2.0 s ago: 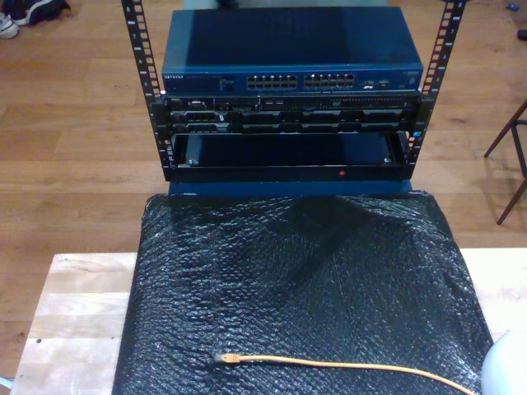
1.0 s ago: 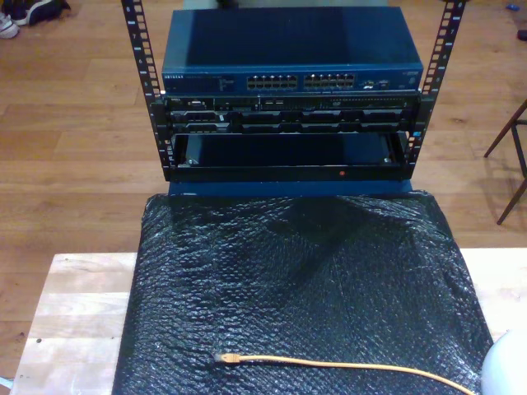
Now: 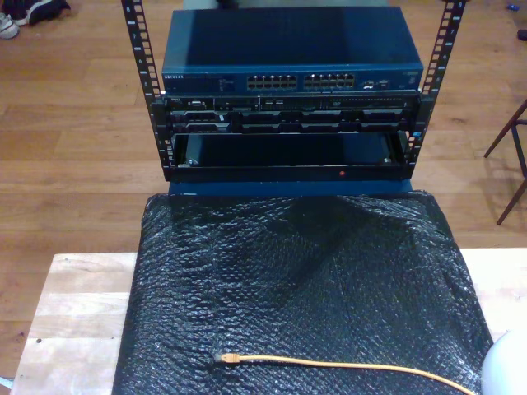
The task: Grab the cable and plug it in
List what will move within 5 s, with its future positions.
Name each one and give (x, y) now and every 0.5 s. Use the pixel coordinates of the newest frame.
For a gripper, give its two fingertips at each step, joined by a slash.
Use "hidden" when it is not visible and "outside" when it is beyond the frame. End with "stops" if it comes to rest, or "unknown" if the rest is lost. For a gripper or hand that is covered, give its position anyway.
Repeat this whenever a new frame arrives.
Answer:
robot's left gripper: outside outside outside outside outside outside (29, 392)/outside (63, 371)/outside (70, 366)/outside (70, 370)/outside (71, 378)/outside
robot's right gripper: outside outside outside outside outside outside outside outside (489, 262)/(476, 211) (402, 281)/(398, 230) (367, 306)/(372, 253)

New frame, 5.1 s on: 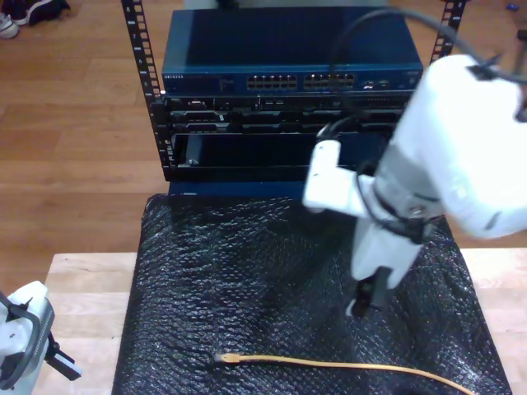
yellow ethernet cable: (349, 365) (349, 365) (349, 365) (349, 365) (349, 365) (349, 365) (349, 365) (351, 357) (369, 338) (395, 312) (410, 305)
robot's left gripper: (71, 377)/outside (67, 372)/outside (67, 374)/outside (68, 374)/outside (68, 375)/outside (68, 375)/outside (68, 375)/outside (68, 375)/outside (70, 376)/outside (131, 330)/(110, 385) (192, 276)/(177, 326)
robot's right gripper: (361, 309)/(368, 256) (303, 329)/(309, 274) (269, 359)/(274, 303) (252, 376)/(255, 322) (240, 375)/(243, 331) (241, 367)/(242, 335) (243, 357)/(243, 338) (243, 345)/(243, 337) (259, 307)/(258, 300) (285, 268)/(285, 261) (312, 246)/(312, 239)

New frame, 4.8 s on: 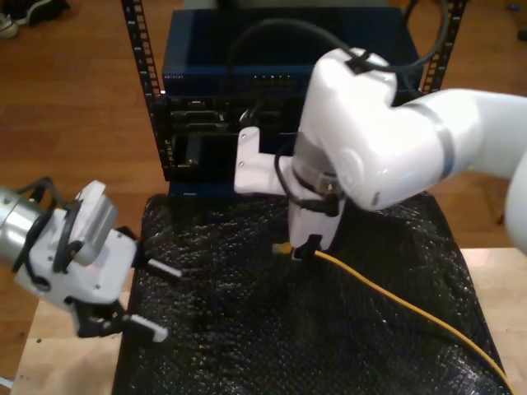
robot's left gripper: (168, 284)/(153, 334) (220, 249)/(211, 298) (252, 233)/(243, 281) (268, 217)/(261, 265) (270, 213)/(262, 261) (273, 222)/(268, 254) (275, 227)/(272, 245) (276, 228)/(274, 242) (277, 231)/(275, 241) stops
robot's right gripper: (303, 252)/(303, 245) (324, 239)/(325, 233) (323, 237)/(323, 230) (314, 237)/(313, 230) (308, 236)/(308, 229) (307, 238)/(307, 231) (306, 238)/(306, 231) (307, 239)/(307, 232) (307, 238)/(307, 231) (306, 238)/(305, 231) (308, 248)/(306, 227)

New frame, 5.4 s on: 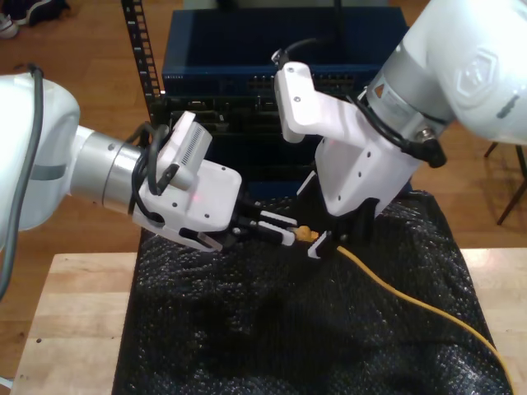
yellow ethernet cable: (417, 303) (413, 288) (414, 274) (411, 270) (405, 270) (399, 269) (398, 261) (395, 264) (393, 265) (395, 256) (395, 250)
robot's left gripper: (287, 234)/(286, 239) (269, 225)/(268, 230) (262, 201)/(261, 204) (249, 177)/(246, 180) (243, 187)/(239, 189) (239, 190)/(234, 192) (230, 178)/(225, 180) (228, 181)/(222, 181) stops
robot's right gripper: (319, 250)/(308, 197) (327, 238)/(308, 175) (325, 241)/(303, 169) (303, 206)/(286, 127) (304, 195)/(290, 119) (288, 200)/(272, 122) (281, 201)/(264, 125) (278, 191)/(265, 125) (262, 189)/(250, 132) (259, 185)/(251, 143) (257, 180)/(251, 149)

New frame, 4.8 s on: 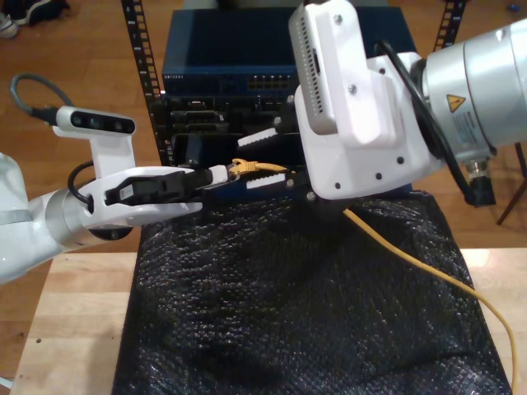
yellow ethernet cable: (395, 251) (394, 249) (394, 246) (394, 242) (394, 239) (394, 239) (393, 237) (391, 234) (389, 232) (396, 227) (418, 216)
robot's left gripper: (226, 183)/(220, 182) (226, 184)/(220, 184) (224, 186)/(217, 185) (224, 186)/(218, 185) (225, 186)/(218, 185) (225, 187)/(218, 186) (225, 187)/(218, 186) (224, 187)/(218, 186) (237, 194)/(197, 187) (233, 176)/(189, 169) (194, 146)/(163, 143)
robot's right gripper: (258, 182)/(251, 147) (256, 179)/(251, 151) (255, 181)/(249, 153) (253, 178)/(249, 155) (252, 179)/(249, 161) (252, 179)/(248, 161) (251, 180)/(248, 162) (249, 176)/(247, 165) (246, 176)/(244, 165) (250, 155)/(249, 145) (303, 143)/(304, 135)

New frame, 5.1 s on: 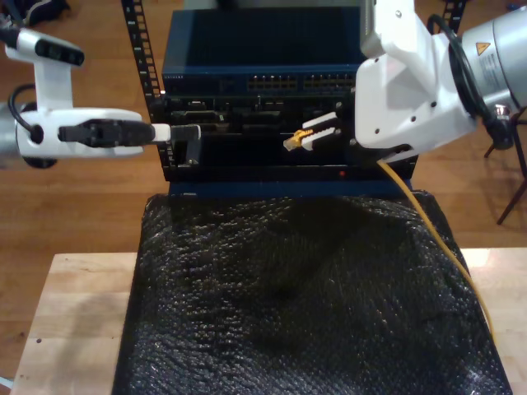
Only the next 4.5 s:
yellow ethernet cable: (422, 214) (440, 239) (437, 234) (435, 239) (436, 239) (438, 239) (438, 241) (437, 244) (437, 244) (436, 254)
robot's left gripper: (191, 139)/(162, 137) (168, 157)/(154, 163) (110, 215)/(90, 245) outside outside outside outside outside outside outside
robot's right gripper: (313, 143)/(314, 136) (334, 175)/(335, 168) (344, 193)/(345, 187) (345, 205)/(345, 199) (349, 206)/(349, 201) (350, 208)/(351, 202) (352, 211)/(352, 205) (351, 216)/(351, 211) (352, 214)/(352, 208) (356, 216)/(356, 210)

